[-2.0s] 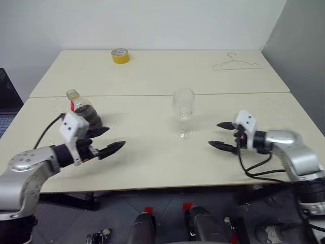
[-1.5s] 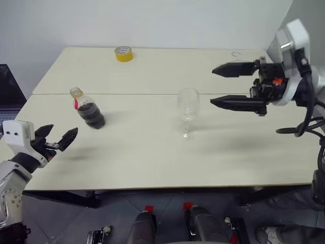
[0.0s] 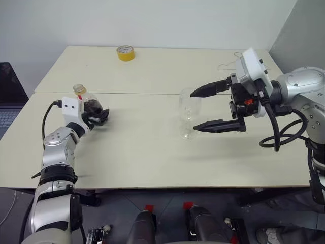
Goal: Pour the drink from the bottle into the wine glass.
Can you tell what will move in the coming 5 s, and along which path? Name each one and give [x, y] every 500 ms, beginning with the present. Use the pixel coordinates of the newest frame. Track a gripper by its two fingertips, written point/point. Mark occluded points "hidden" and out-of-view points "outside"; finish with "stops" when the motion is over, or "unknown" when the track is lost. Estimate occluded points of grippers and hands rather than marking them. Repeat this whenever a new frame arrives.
plastic cola bottle: [89, 108] [93, 107] [106, 83] [136, 75] [160, 77] [172, 83] [172, 84] [170, 83] [169, 79] [168, 77] [167, 74]
left gripper: [87, 104]/[109, 109] [90, 106]/[108, 110] [100, 82]/[117, 91] [130, 73]/[144, 84] [154, 74]/[166, 87] [165, 77]/[174, 93] [166, 76]/[171, 94] [166, 72]/[169, 90] [166, 67]/[168, 85] [166, 64]/[168, 82] [166, 61]/[168, 79]
right gripper: [190, 96]/[192, 128] [189, 97]/[192, 128] [209, 89]/[206, 117] [220, 89]/[214, 115] [223, 88]/[215, 115] stops

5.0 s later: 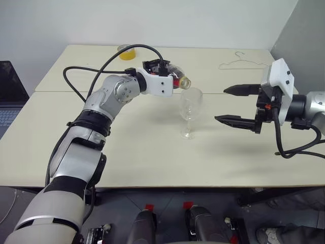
plastic cola bottle: [167, 74] [168, 72] [169, 70] [167, 70] [167, 71] [169, 70] [169, 69] [164, 54] [125, 67] [92, 100] [90, 104]
left gripper: [166, 61]/[168, 79] [168, 58]/[169, 75] [170, 56]/[170, 73] [169, 56]/[169, 73] [169, 57]/[169, 74] [171, 55]/[171, 73] [171, 55]/[171, 72] [156, 51]/[168, 64] [119, 69]/[137, 75] [87, 103]/[106, 104] [85, 105]/[105, 107]
right gripper: [223, 91]/[214, 117] [223, 91]/[214, 117] [223, 91]/[214, 117] [224, 90]/[215, 116] [226, 88]/[216, 113] [226, 89]/[216, 114] [226, 89]/[216, 114] [225, 91]/[215, 116] [215, 90]/[207, 115] [206, 87]/[199, 113] [203, 85]/[197, 112]

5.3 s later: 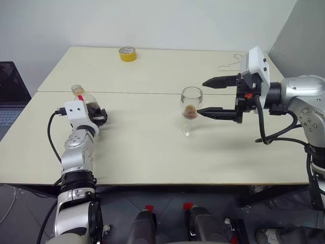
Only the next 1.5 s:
left gripper: [84, 106]/[105, 109] [75, 101]/[99, 102] [58, 76]/[88, 78] [69, 85]/[92, 99]
right gripper: [202, 84]/[196, 111] [205, 83]/[199, 110] [208, 83]/[202, 108] [246, 88]/[238, 109]

